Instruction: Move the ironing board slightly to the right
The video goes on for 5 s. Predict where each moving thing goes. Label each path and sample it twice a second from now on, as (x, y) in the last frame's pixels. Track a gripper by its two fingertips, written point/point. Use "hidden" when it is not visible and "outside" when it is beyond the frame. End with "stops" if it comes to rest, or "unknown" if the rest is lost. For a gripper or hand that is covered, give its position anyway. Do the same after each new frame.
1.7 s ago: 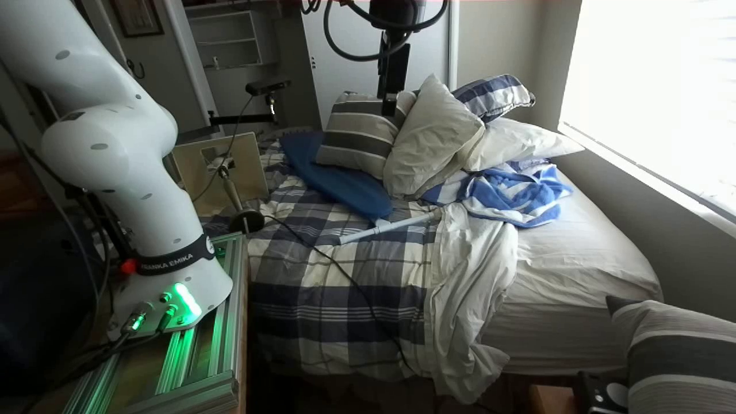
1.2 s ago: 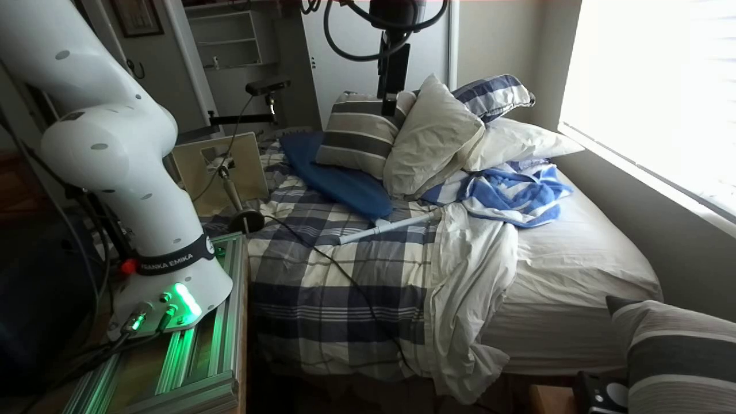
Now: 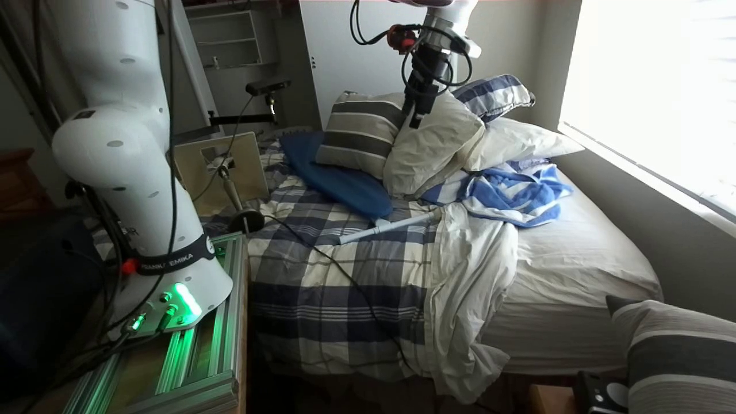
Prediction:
gripper: (413, 128)/(406, 116) (400, 134)/(390, 126) (402, 133)/(392, 125) (413, 151)/(401, 143) (414, 187)/(400, 176) (415, 186)/(401, 175) (410, 196)/(397, 186) (411, 214)/(399, 203) (414, 218)/(405, 206) (413, 223)/(404, 211) (411, 224)/(406, 217)

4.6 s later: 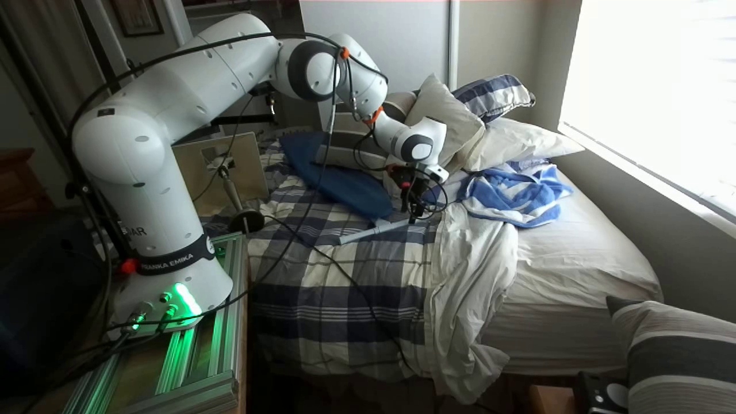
gripper: (412, 223)/(404, 213) (411, 224)/(406, 218) (411, 227)/(406, 221) (411, 229)/(405, 221) (410, 229)/(406, 224) (410, 229)/(406, 224) (412, 223)/(408, 220) (415, 211)/(411, 210) stops

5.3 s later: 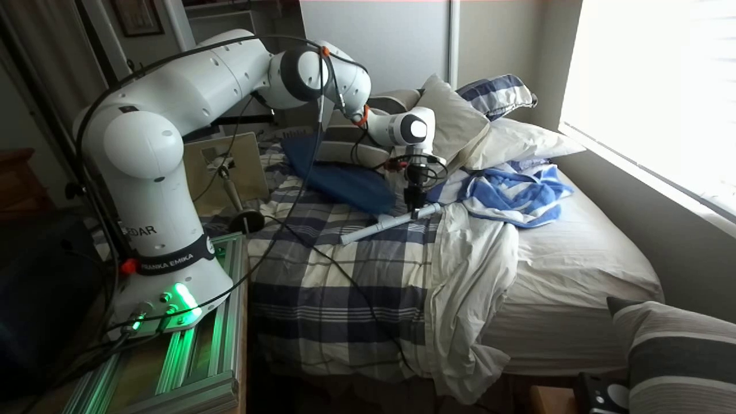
gripper: (415, 218)/(412, 217) (421, 222)/(418, 221) (423, 223)/(420, 222) (424, 224)/(420, 223) (421, 227)/(418, 226) (422, 228)/(419, 226) (423, 228)/(420, 226) (424, 229)/(421, 228) (421, 233)/(417, 231) (421, 233)/(417, 231) (430, 224)/(422, 218)

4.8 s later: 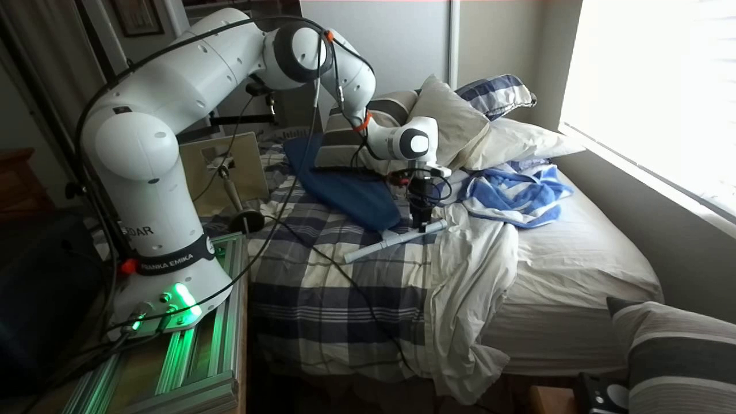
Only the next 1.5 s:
gripper: (423, 231)/(417, 228) (429, 214)/(420, 204) (403, 199)/(395, 189) (393, 193)/(383, 184)

